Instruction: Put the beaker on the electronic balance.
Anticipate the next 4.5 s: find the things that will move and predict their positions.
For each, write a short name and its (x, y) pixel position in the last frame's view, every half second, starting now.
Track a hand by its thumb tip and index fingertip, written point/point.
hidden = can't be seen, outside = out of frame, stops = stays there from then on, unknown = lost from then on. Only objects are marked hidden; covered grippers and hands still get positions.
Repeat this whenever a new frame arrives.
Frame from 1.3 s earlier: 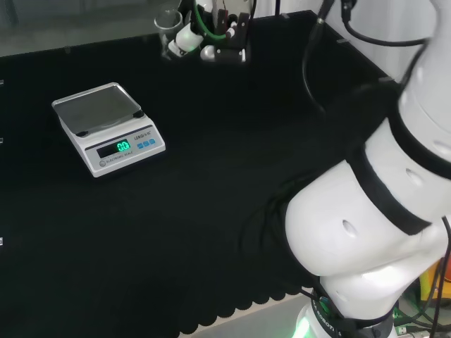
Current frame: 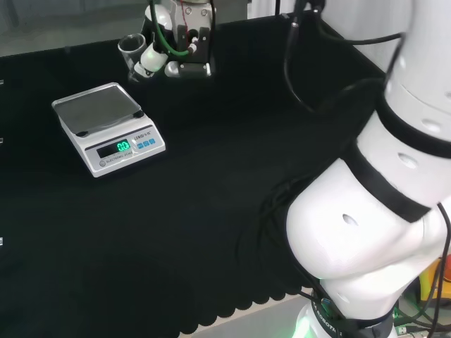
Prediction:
clear glass beaker: (136, 58) (118, 61) (96, 65) (80, 78) (76, 91) (86, 99) (92, 101) (94, 101) (93, 104) (92, 105)
robot hand: (134, 77)/(144, 52) (115, 78)/(125, 55) (91, 82)/(104, 60) (75, 95)/(88, 73) (71, 106)/(84, 86) (81, 113)/(94, 93) (87, 116)/(100, 96) (89, 116)/(102, 96) (73, 101)/(103, 88) (73, 91)/(110, 79)

